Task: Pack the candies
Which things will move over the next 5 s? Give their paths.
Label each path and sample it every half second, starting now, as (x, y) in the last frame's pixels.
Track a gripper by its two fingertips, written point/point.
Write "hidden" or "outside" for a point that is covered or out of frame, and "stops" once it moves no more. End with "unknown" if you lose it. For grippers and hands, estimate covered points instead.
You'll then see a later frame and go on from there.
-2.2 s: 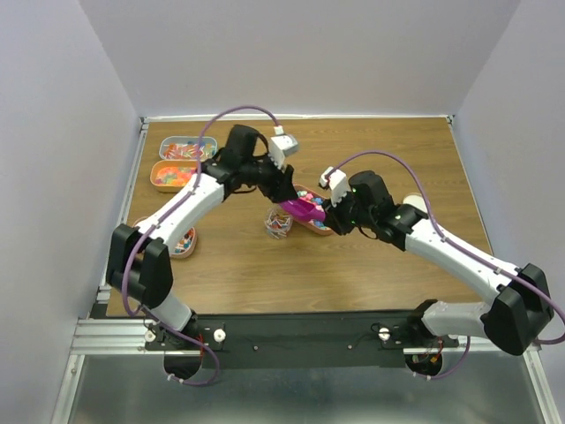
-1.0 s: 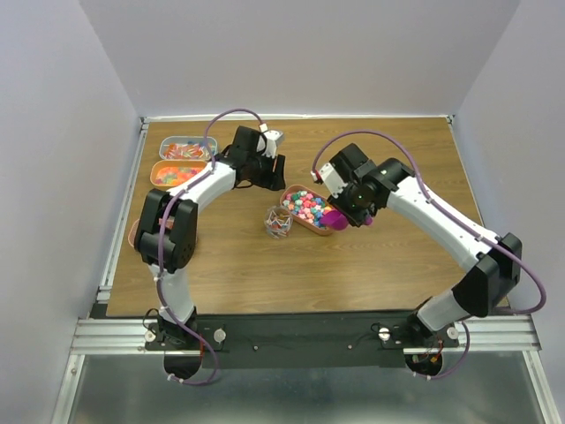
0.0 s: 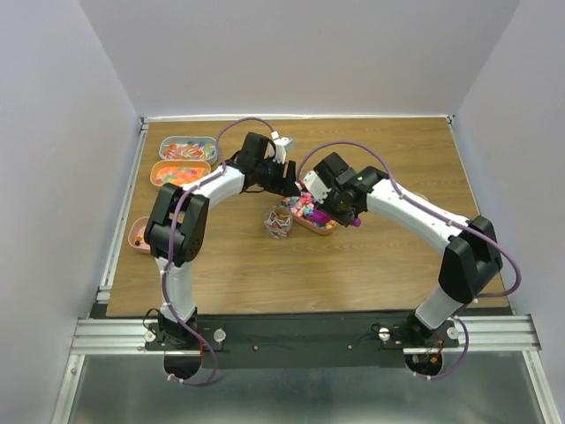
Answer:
purple scoop: (328, 217) (318, 213) (316, 210) (316, 210) (317, 208) (318, 208) (317, 208) (312, 209) (309, 206) (311, 204) (317, 205)
pink tray of star candies: (308, 209) (303, 207) (301, 207) (301, 206) (301, 206) (302, 205) (302, 204) stops
robot's left gripper: (288, 189)/(300, 193) (291, 192)/(303, 196) (286, 186)/(299, 190) (264, 181)/(276, 184) (272, 184)/(280, 187) (278, 190)/(278, 190) (278, 190)/(278, 190) (275, 187)/(275, 187) stops
robot's right gripper: (340, 222)/(343, 216) (333, 222)/(336, 217) (331, 222)/(334, 216) (332, 221)/(335, 215) (331, 217)/(335, 211) (331, 216)/(335, 211) (330, 215)/(334, 210) (328, 220)/(331, 215) (326, 220)/(329, 215) (329, 220)/(332, 215) (332, 217)/(336, 212)

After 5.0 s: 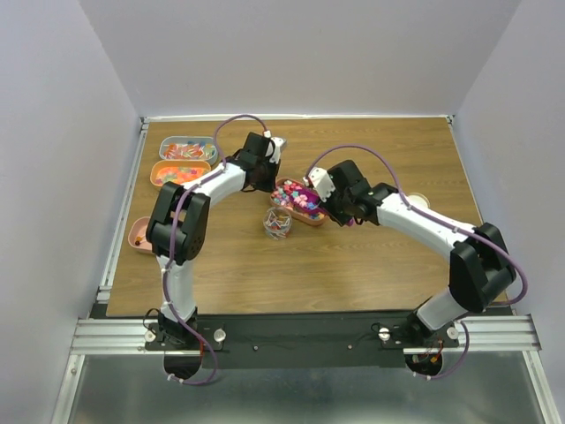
purple scoop: (317, 205) (324, 206) (323, 210) (324, 205) (325, 203) (312, 219) (306, 225) (304, 223) (304, 222) (319, 207) (327, 199)
robot's left gripper: (274, 188)/(274, 188) (266, 173)/(276, 176) (247, 152)/(260, 155) (236, 147)/(252, 150) (214, 154)/(237, 157) (207, 152)/(230, 155) (208, 153)/(231, 156) (209, 153)/(232, 156) (211, 154)/(234, 157) (231, 158)/(251, 162) (265, 175)/(282, 178)
robot's right gripper: (332, 217)/(336, 212) (335, 213)/(339, 208) (331, 220)/(335, 215) (332, 215)/(336, 210) (332, 213)/(337, 207) (326, 226)/(330, 220) (318, 229)/(321, 223) (314, 224)/(317, 218) (313, 223)/(316, 217) (328, 208)/(332, 201) (336, 203)/(340, 197)

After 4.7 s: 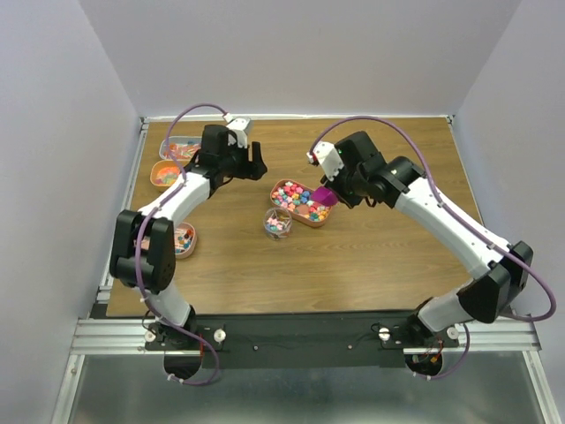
purple scoop: (330, 194) (324, 204) (317, 208) (313, 210) (311, 209) (307, 208) (305, 207) (309, 207) (315, 208) stops
robot's left gripper: (249, 165)/(267, 169) (268, 180)/(284, 183) (275, 188)/(290, 191) (276, 188)/(291, 190) (276, 188)/(291, 190) (280, 183)/(295, 186) (282, 183)/(297, 186) (274, 164)/(289, 168) (236, 146)/(258, 151) (216, 156)/(240, 160) (212, 155)/(237, 159)
robot's right gripper: (339, 199)/(344, 193) (332, 207)/(335, 201) (326, 209)/(329, 204) (329, 215)/(332, 210) (327, 219)/(330, 214) (323, 218)/(326, 213) (323, 221)/(327, 216) (325, 222)/(329, 217) (326, 218)/(331, 213) stops

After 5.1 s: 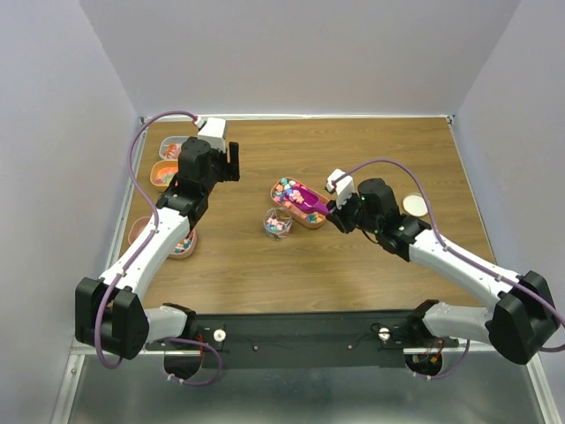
purple scoop: (318, 205) (312, 216) (306, 226) (304, 225) (305, 223) (305, 220) (315, 205) (333, 190) (359, 187) (360, 192) (358, 193)
robot's left gripper: (212, 155)/(237, 159) (212, 156)/(237, 159) (213, 156)/(237, 160) (211, 156)/(236, 160) (209, 156)/(234, 160) (207, 156)/(232, 159) (205, 156)/(230, 159) (204, 155)/(228, 158) (205, 155)/(230, 158) (221, 160)/(243, 165) (266, 176)/(281, 184)
robot's right gripper: (327, 216)/(331, 210) (321, 228)/(325, 222) (318, 233)/(321, 227) (318, 231)/(321, 225) (317, 227)/(320, 221) (319, 225)/(322, 218) (329, 226)/(332, 220) (344, 206)/(351, 202) (359, 203)/(366, 203) (354, 211)/(369, 214) (350, 200)/(376, 201)

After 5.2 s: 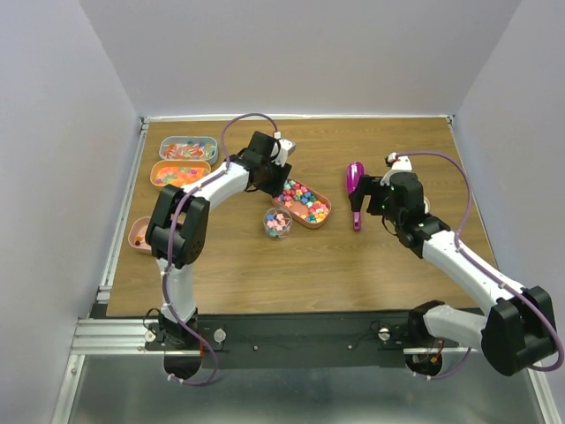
pink tray of star candies: (301, 203) (301, 203) (300, 202) (271, 207) (236, 207) (210, 204) (184, 201) (178, 201) stops
clear round jar: (278, 223) (278, 223) (278, 223) (266, 235) (262, 238) stops
robot's left gripper: (269, 186)/(281, 192) (271, 182)/(278, 186) (277, 185)/(277, 185) (247, 194)/(247, 194) (207, 199)/(207, 199) (179, 200)/(179, 200) (152, 201)/(152, 201) (141, 205)/(144, 205) (125, 196)/(143, 194) (131, 191)/(160, 178) (183, 201)/(210, 195)
robot's right gripper: (352, 194)/(379, 195) (349, 198)/(376, 198) (347, 200)/(374, 199) (344, 202)/(370, 200) (340, 204)/(365, 200) (334, 208)/(360, 201) (332, 208)/(358, 200) (331, 209)/(357, 201) (331, 208)/(358, 201) (344, 203)/(374, 199) (399, 199)/(425, 210)

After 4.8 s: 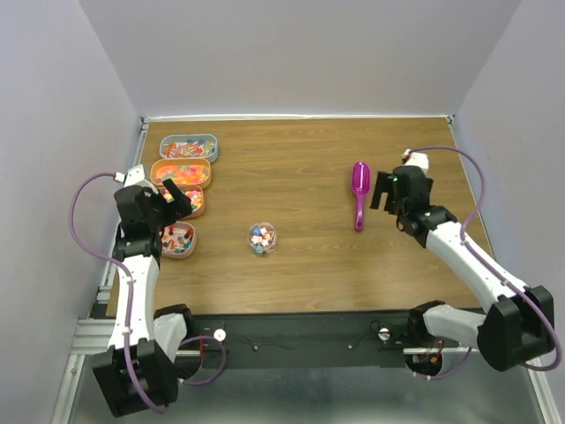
clear round jar: (262, 238) (262, 238) (262, 238) (263, 238) (274, 240) (298, 242) (311, 243) stops
round white lid: hidden hidden (415, 206) (407, 201) (384, 197) (356, 207) (325, 218) (318, 223) (312, 227) (312, 226) (310, 219)
robot's left gripper: (162, 209)/(188, 198) (221, 210)/(246, 210) (231, 219)/(257, 219) (236, 225)/(262, 225) (260, 236)/(283, 233) (295, 217)/(318, 216) (287, 208)/(308, 216) (296, 223)/(311, 229) (302, 227)/(310, 231) (305, 227)/(307, 229) (301, 221)/(303, 222)
robot's right gripper: (378, 196)/(408, 201) (420, 203)/(435, 213) (425, 214)/(427, 216) (429, 207)/(429, 207) (386, 197)/(386, 197) (364, 206)/(364, 206) (337, 213)/(337, 213) (325, 217)/(325, 217) (322, 219)/(322, 219) (322, 221)/(322, 221) (317, 227)/(333, 214)

